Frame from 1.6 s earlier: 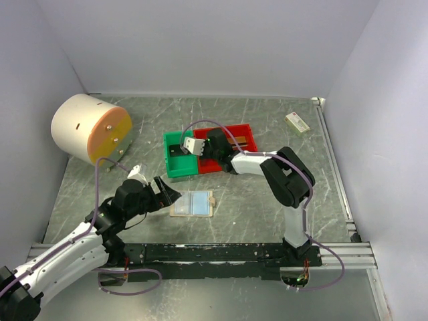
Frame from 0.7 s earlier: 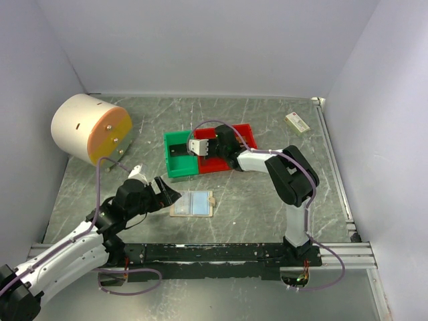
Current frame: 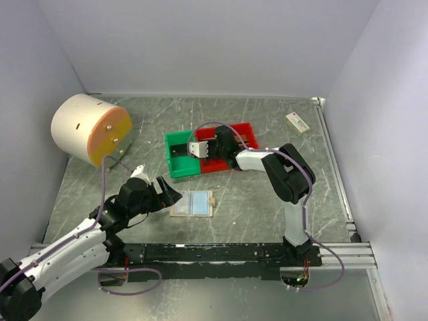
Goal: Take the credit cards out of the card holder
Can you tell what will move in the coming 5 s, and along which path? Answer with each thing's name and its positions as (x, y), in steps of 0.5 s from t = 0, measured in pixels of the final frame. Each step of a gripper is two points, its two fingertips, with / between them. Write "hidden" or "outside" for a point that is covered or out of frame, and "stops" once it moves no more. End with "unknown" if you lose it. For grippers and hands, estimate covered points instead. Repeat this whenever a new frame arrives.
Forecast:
robot's left gripper: (165, 200)/(180, 195) (166, 200)/(181, 195) (166, 199)/(181, 194) (163, 200)/(179, 194) (157, 200)/(172, 192) (162, 204)/(175, 198) (170, 206)/(179, 202) (175, 202)/(181, 201) stops
robot's right gripper: (210, 145)/(210, 143) (212, 145)/(212, 139) (213, 136)/(216, 128) (202, 152)/(208, 151) (186, 194)/(193, 193) (185, 205)/(191, 204) (188, 204)/(192, 205) (189, 202)/(193, 203) stops

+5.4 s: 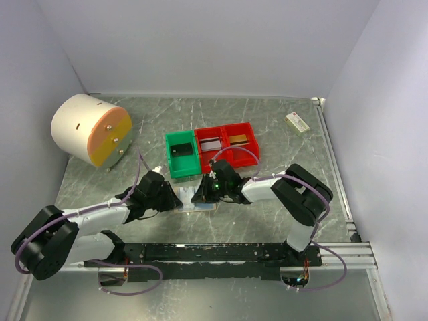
silver credit card: (187, 199) (188, 199) (191, 199) (192, 200) (192, 200) (193, 199) (192, 199) (192, 199) (194, 200) (196, 201) (198, 201)
robot's left gripper: (180, 204)/(182, 204) (180, 204)/(181, 204) (179, 205)/(181, 204) (185, 197)/(189, 197) (189, 201)/(191, 201) (189, 201)/(191, 201) (187, 201)/(190, 201) (183, 203)/(185, 203) (184, 203)/(186, 203) stops
robot's right gripper: (191, 200)/(193, 201) (194, 200)/(195, 200) (198, 201)/(199, 201) (198, 203)/(199, 203) (198, 202)/(200, 202) (201, 200)/(201, 200) (201, 199)/(203, 200) (197, 199)/(199, 199) (199, 199)/(200, 199) (203, 201)/(203, 201) (205, 202)/(206, 202)

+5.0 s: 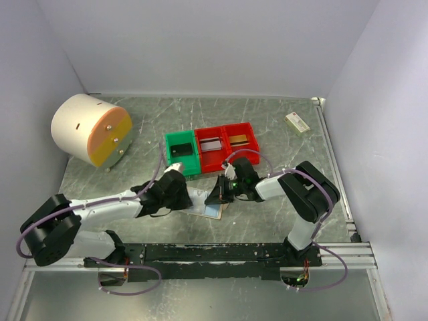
silver credit card: (199, 201) (200, 201) (202, 202) (201, 201) (203, 200) (204, 199) (214, 184) (226, 147) (225, 130) hidden hidden
robot's left gripper: (188, 203)/(192, 203) (192, 201)/(196, 201) (192, 202)/(194, 202) (192, 202)/(194, 202) (193, 202)/(194, 202) (193, 202)/(195, 202) (191, 202)/(194, 202) (179, 190)/(193, 189) (158, 155)/(175, 150) (155, 167)/(172, 162) (149, 174)/(169, 168)
robot's right gripper: (205, 202)/(206, 202) (206, 202)/(207, 202) (208, 202)/(209, 203) (205, 201)/(206, 201) (206, 200)/(207, 201) (202, 201)/(203, 201) (215, 193)/(215, 193) (229, 147)/(230, 147) (225, 131)/(226, 130) (223, 137)/(223, 136) (214, 149)/(214, 149)

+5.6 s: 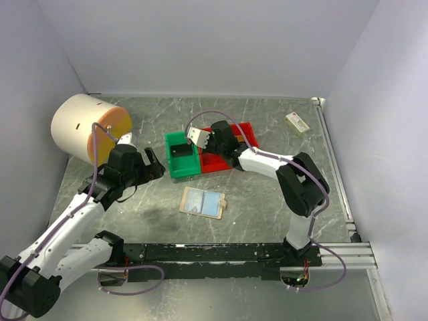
tan card holder with clear sleeves: (203, 203) (203, 203) (203, 203) (203, 203) (203, 203) (203, 203) (203, 203) (204, 203) (206, 205) (206, 213) (205, 220)
robot's left gripper: (144, 175)/(164, 168) (142, 171)/(163, 165) (141, 170)/(162, 164) (140, 173)/(161, 166) (142, 177)/(163, 171) (149, 199)/(166, 191) (162, 199)/(177, 191) (166, 206)/(180, 199) (165, 208)/(181, 201) (167, 214)/(183, 207) (169, 214)/(185, 208)
robot's right gripper: (213, 141)/(213, 140) (211, 142)/(212, 141) (211, 144)/(212, 141) (214, 149)/(214, 144) (213, 137)/(217, 131) (211, 143)/(225, 140) (213, 189)/(228, 187) (216, 200)/(227, 198) (228, 208)/(229, 207) (215, 228)/(216, 226) (224, 216)/(225, 215)

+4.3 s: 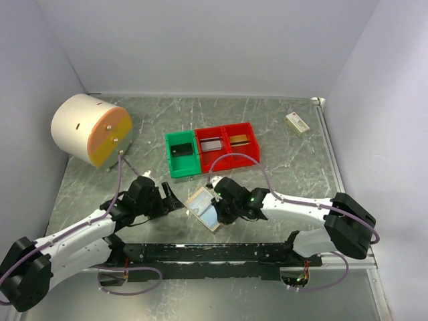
tan card holder with clear sleeves: (207, 209) (202, 221) (210, 219) stops
robot's left gripper: (167, 212)/(183, 205) (168, 213)/(184, 208) (176, 213)/(191, 209) (168, 207)/(182, 200) (160, 213)/(175, 205) (159, 215)/(174, 207) (159, 215)/(174, 207) (159, 215)/(174, 208) (159, 215)/(174, 208) (159, 216)/(174, 208) (164, 214)/(179, 208)
robot's right gripper: (219, 220)/(220, 219) (215, 232)/(216, 231) (225, 198)/(232, 196) (202, 215)/(214, 209) (194, 223)/(205, 216) (195, 224)/(207, 216) (196, 222)/(206, 216) stops

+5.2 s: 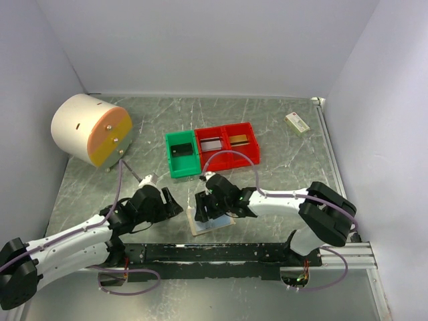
robot's left gripper: (169, 214)/(182, 209) (187, 213)/(194, 211) (195, 213)/(199, 212) (198, 212)/(201, 212) (205, 214)/(208, 213) (213, 213)/(216, 213) (210, 210)/(215, 209) (210, 215)/(215, 214) (214, 218)/(220, 217) stops
robot's right gripper: (196, 219)/(206, 215) (199, 217)/(208, 215) (201, 218)/(210, 216) (203, 218)/(211, 217) (202, 217)/(212, 215) (214, 201)/(228, 199) (226, 203)/(232, 202) (225, 211)/(230, 209) stops

